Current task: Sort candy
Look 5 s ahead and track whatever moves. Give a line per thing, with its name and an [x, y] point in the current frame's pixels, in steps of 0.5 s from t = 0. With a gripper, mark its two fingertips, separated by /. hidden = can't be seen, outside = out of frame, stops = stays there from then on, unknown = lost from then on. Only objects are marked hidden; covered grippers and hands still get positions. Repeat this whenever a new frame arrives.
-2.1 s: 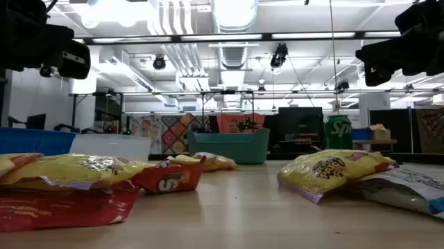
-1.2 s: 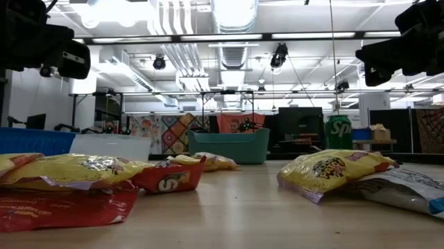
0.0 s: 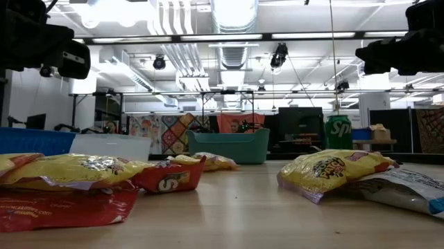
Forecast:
robot's left gripper: [67, 33]/[67, 33] outside outside [115, 5]/[115, 5] [128, 16]/[128, 16] [156, 24]/[156, 24] [152, 22]/[152, 22] [153, 25]/[153, 25] stops
robot's right gripper: [362, 65]/[358, 65] [357, 52]/[354, 57] [356, 50]/[353, 55] [343, 52]/[340, 57] [327, 41]/[325, 45] [331, 90]/[331, 92] [355, 115]/[361, 115] [348, 138]/[357, 135] [347, 151]/[353, 148] [349, 156]/[350, 156] [345, 147]/[345, 147]

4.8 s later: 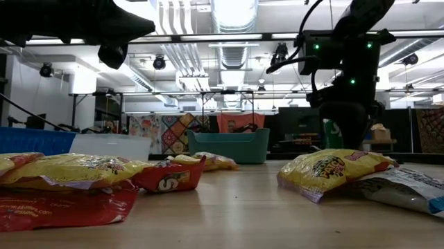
small red candy packet: hidden hidden hidden hidden hidden [316, 128] [277, 98] hidden hidden hidden hidden
white and blue Hershey's bar: [382, 165] [382, 165] [382, 165] [385, 165] [392, 165] stops
robot's left gripper: [153, 26]/[153, 26] [154, 27]/[154, 27] [154, 27]/[154, 27] [154, 27]/[154, 27] [154, 27]/[154, 27] [154, 27]/[154, 27] [155, 17]/[155, 17] [155, 15]/[155, 15] [155, 16]/[155, 16] [166, 38]/[166, 38] [187, 94]/[188, 92]
robot's right gripper: [348, 154]/[348, 154] [339, 132]/[339, 132] [347, 150]/[353, 148] [343, 165]/[349, 162] [343, 157]/[343, 157] [320, 124]/[320, 124] [263, 93]/[263, 93] [242, 112]/[242, 112] [233, 111]/[240, 113] [248, 88]/[255, 90] [268, 63]/[272, 68]

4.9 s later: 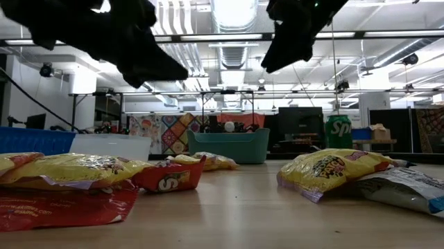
small white candy bar: hidden hidden hidden hidden hidden [162, 118] [145, 121] [123, 125] [106, 129] hidden hidden
robot's left gripper: [187, 80]/[187, 78] [181, 130]/[184, 133] [183, 149]/[185, 153] [182, 160]/[183, 165] [181, 160]/[181, 160] [164, 124]/[164, 124] [116, 112]/[116, 113] [109, 122]/[112, 123] [110, 122]/[116, 124] [145, 94]/[148, 92] [165, 68]/[167, 64]
robot's right gripper: [264, 66]/[268, 71] [288, 61]/[289, 66] [299, 68]/[299, 73] [301, 71]/[301, 76] [301, 71]/[301, 76] [302, 76]/[302, 81] [297, 75]/[297, 80] [295, 74]/[296, 80] [295, 74]/[297, 80] [309, 75]/[314, 86] [367, 96]/[375, 102]

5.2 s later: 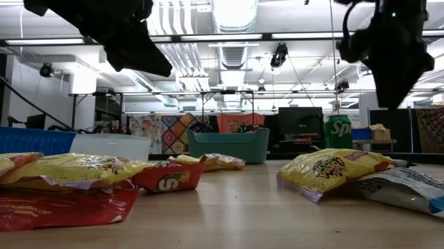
white and blue Hershey's bar: [392, 165] [392, 165] [392, 165] [374, 150] [315, 88] [279, 49] [272, 40] [264, 32] [202, 73] [112, 107] [108, 129]
robot's left gripper: [169, 72]/[171, 69] [175, 66]/[176, 62] [176, 64]/[177, 60] [180, 58]/[182, 53] [209, 43]/[210, 35] [247, 22]/[247, 4] [253, 25]/[253, 9] [250, 7]/[251, 7] [194, 58]/[194, 58] [117, 98]/[117, 98] [111, 111]/[115, 113]
robot's right gripper: [386, 109]/[395, 110] [399, 150]/[400, 143] [386, 168]/[386, 163] [384, 162]/[384, 162] [305, 77]/[305, 77] [277, 54]/[277, 54] [267, 38]/[266, 39] [264, 37]/[261, 43] [266, 53]/[265, 64] [266, 54]/[266, 65] [267, 56]/[267, 68]

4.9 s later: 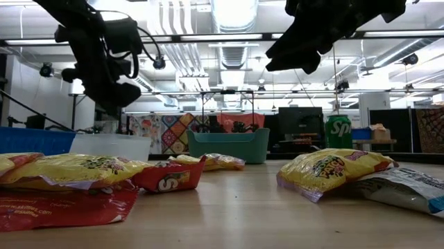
robot's left gripper: [111, 111]/[114, 112] [125, 109]/[130, 110] [160, 79]/[162, 77] [177, 112]/[175, 115] [183, 146]/[180, 154] [183, 157]/[182, 164] [181, 166]/[181, 166] [186, 148]/[186, 148] [181, 137]/[183, 135] [168, 150]/[182, 140] [172, 159]/[188, 149]
robot's right gripper: [267, 56]/[267, 68] [277, 71]/[280, 84] [309, 85]/[312, 101] [329, 95]/[330, 109] [328, 96]/[329, 108] [328, 96]/[329, 108] [327, 98]/[328, 109] stops

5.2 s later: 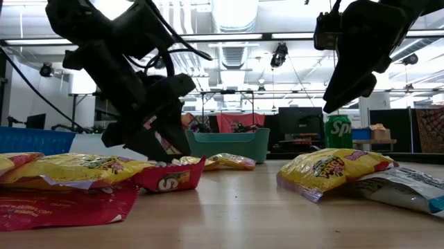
small yellow and red candy packet: [232, 161] [236, 161] [243, 162] [248, 163] stops
small yellow candy packet: [191, 164] [192, 164] [191, 162] [186, 149] [185, 137] [180, 158] [181, 158] [182, 158] [182, 158] hidden hidden
robot's left gripper: [171, 164]/[187, 156] [173, 169]/[186, 163] [180, 165]/[180, 165] [174, 145]/[174, 145] [171, 133]/[171, 132] [163, 139]/[166, 136] [172, 131]/[167, 130] [175, 165]/[171, 169] [173, 167]/[173, 168] [176, 106]/[176, 106] [38, 77]/[38, 77]

